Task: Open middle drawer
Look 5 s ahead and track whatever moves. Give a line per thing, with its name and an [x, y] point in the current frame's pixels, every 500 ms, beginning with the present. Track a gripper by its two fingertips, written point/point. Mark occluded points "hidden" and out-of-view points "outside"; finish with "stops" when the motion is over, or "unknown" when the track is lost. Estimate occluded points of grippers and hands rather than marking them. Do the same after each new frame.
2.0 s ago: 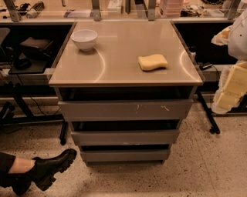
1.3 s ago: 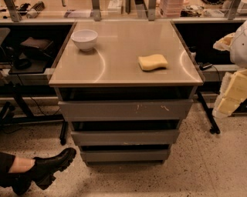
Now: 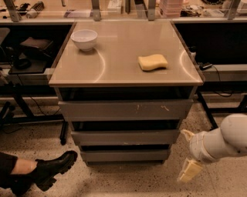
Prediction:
robot gripper: [181, 131]/[179, 181] [174, 130]/[169, 179] [166, 129]/[160, 176] [158, 129]/[152, 175] [150, 130]/[144, 174] [144, 129]/[136, 171] [142, 124]/[130, 163] [143, 123]/[128, 160] [142, 121]/[127, 157] [141, 120]/[125, 154] [139, 119]/[123, 149]

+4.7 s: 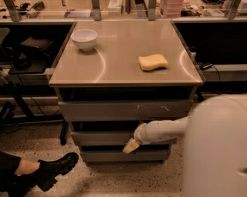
grey wooden drawer: [125, 127] [125, 127] [125, 127] [125, 128] [125, 128] [125, 130] [125, 130] [125, 131] [125, 131] [125, 132] [126, 134]
robot gripper: [140, 119]/[124, 152] [138, 118]/[122, 148] [138, 120]/[122, 148] [139, 122]/[123, 149] [136, 130]/[125, 146] [136, 131]/[126, 146] [136, 132]/[127, 145] [136, 132]/[127, 145] [135, 132]/[127, 145] [134, 134]/[127, 148] [134, 137]/[127, 150]

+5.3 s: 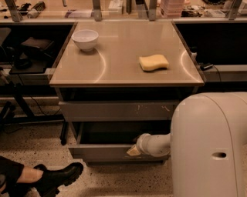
grey wooden drawer: [126, 136] [126, 137] [126, 139] [126, 139] [126, 140] [126, 142] [126, 144] [126, 145] [126, 146] stops
robot gripper: [134, 140]/[127, 153] [133, 141]/[127, 154] [133, 146]/[127, 159] [133, 146]/[128, 159] [132, 148]/[128, 160] [132, 151]/[127, 163] [132, 154]/[127, 167] [132, 155]/[127, 168] [132, 157]/[128, 170] [133, 158]/[128, 172] [133, 159]/[128, 172]

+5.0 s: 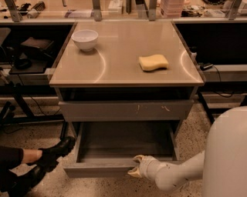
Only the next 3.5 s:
grey wooden drawer: [126, 148] [126, 149] [126, 151] [126, 152] stops
robot gripper: [133, 159]/[128, 172] [134, 161]/[128, 174] [134, 163]/[129, 177] [135, 166]/[129, 180] [135, 169]/[130, 183] [135, 169]/[130, 183] [135, 169]/[130, 183] [139, 163]/[130, 181]

